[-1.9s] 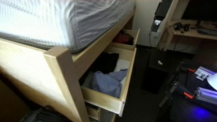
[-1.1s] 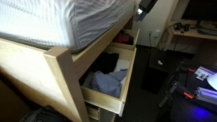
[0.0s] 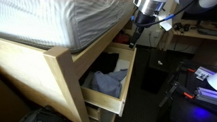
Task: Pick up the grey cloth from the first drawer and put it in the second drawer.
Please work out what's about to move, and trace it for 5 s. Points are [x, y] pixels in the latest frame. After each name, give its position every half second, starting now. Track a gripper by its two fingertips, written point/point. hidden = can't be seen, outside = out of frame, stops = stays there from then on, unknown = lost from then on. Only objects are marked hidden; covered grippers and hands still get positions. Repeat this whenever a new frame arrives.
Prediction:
gripper: [135, 39]/[131, 47] [129, 52]/[130, 61] [131, 54]/[132, 63] [126, 48]/[125, 56] [126, 49]/[125, 56] [125, 62]/[122, 69] [125, 70]/[122, 77] [121, 75]/[117, 83] [117, 85]/[114, 96] [110, 73]/[105, 83] [115, 77]/[112, 83]

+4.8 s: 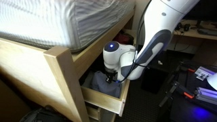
grey-blue cloth: [108, 83] [108, 83] [108, 83] [108, 83] [108, 83] [108, 83] [108, 83] [108, 83] [108, 81] [110, 74] [118, 60]
gripper: [113, 76]/[110, 82] [115, 76]/[110, 84] [113, 78]/[110, 88] [114, 77]/[111, 87] [113, 81]/[110, 90] [114, 83]/[111, 91] [115, 86]/[114, 89] [122, 84]/[122, 85] [112, 72]/[111, 73] [110, 57]/[109, 58] [124, 37]/[123, 37]

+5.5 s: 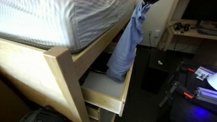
grey-blue cloth: [127, 45] [142, 28] [144, 29] [156, 17] [162, 7] [154, 4] [136, 7] [131, 12] [130, 16] [129, 20] [146, 12]
gripper: [143, 8]/[142, 8] outside outside outside outside outside outside outside outside outside outside

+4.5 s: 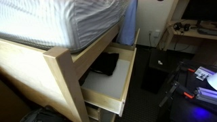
grey-blue cloth: [129, 20] [147, 11] [140, 11] [135, 10] [146, 7] [133, 13] [124, 17] [127, 20] [128, 23] [128, 25] [128, 27]
gripper: outside outside outside outside outside outside outside outside outside [128, 5]/[127, 5] [132, 10]/[132, 9]

